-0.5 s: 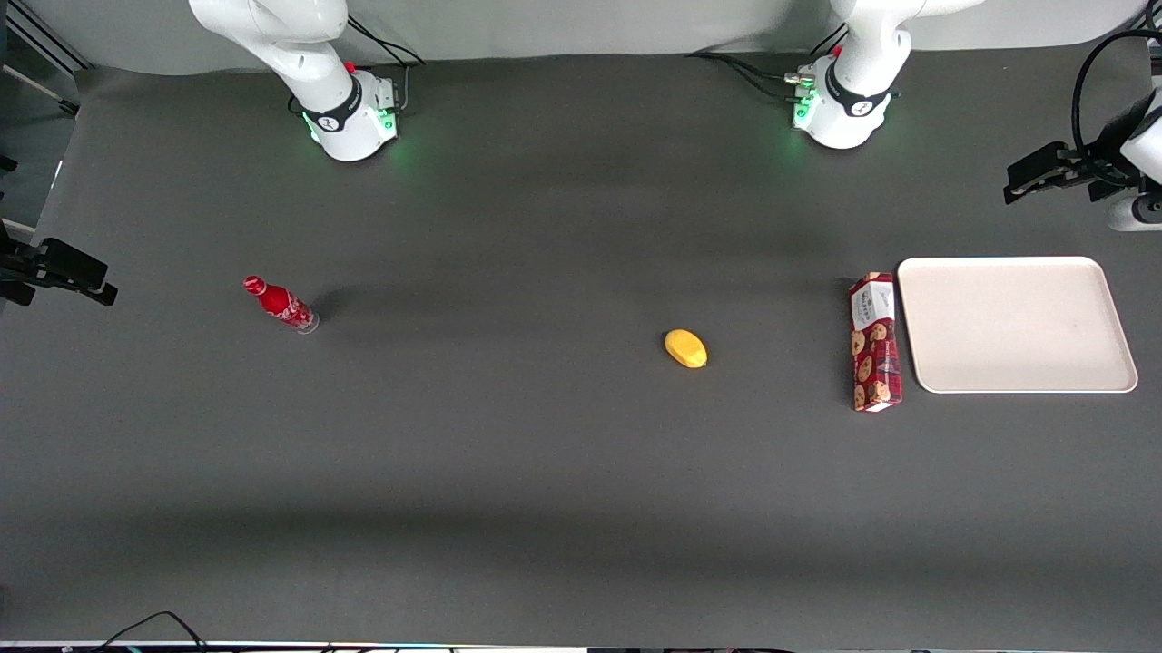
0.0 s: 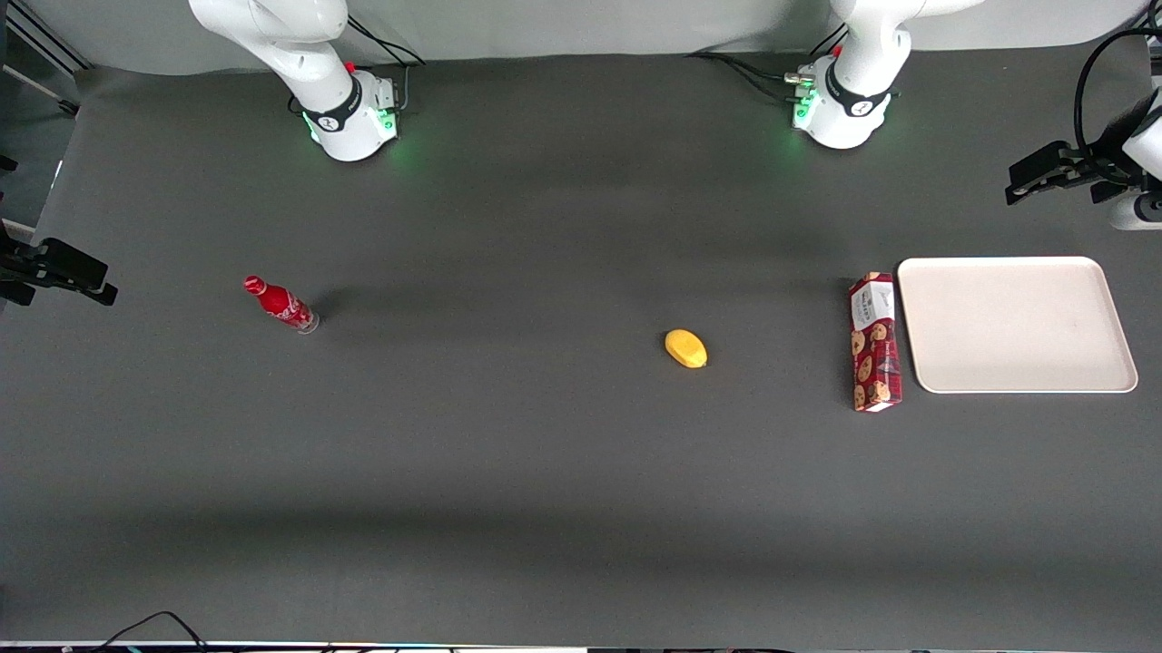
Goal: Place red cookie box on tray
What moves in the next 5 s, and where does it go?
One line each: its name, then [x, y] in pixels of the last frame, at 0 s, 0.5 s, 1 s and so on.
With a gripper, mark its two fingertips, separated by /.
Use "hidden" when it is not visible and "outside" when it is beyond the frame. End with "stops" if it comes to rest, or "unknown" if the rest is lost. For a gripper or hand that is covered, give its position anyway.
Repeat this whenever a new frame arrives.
red cookie box: [875, 341] [875, 341] [875, 341] [875, 341] [875, 341] [887, 339] [972, 325] [1095, 308] [1150, 320] [1135, 325] [1120, 325]
right gripper: [1010, 170]/[1008, 198] [974, 250]/[973, 268] [938, 329]/[939, 338] [907, 357]/[914, 361] [880, 347]/[895, 350] [875, 339]/[895, 342] [961, 327]/[977, 331] [1073, 310]/[1084, 316] outside [1118, 325]/[1126, 330] [1126, 322]/[1134, 330]

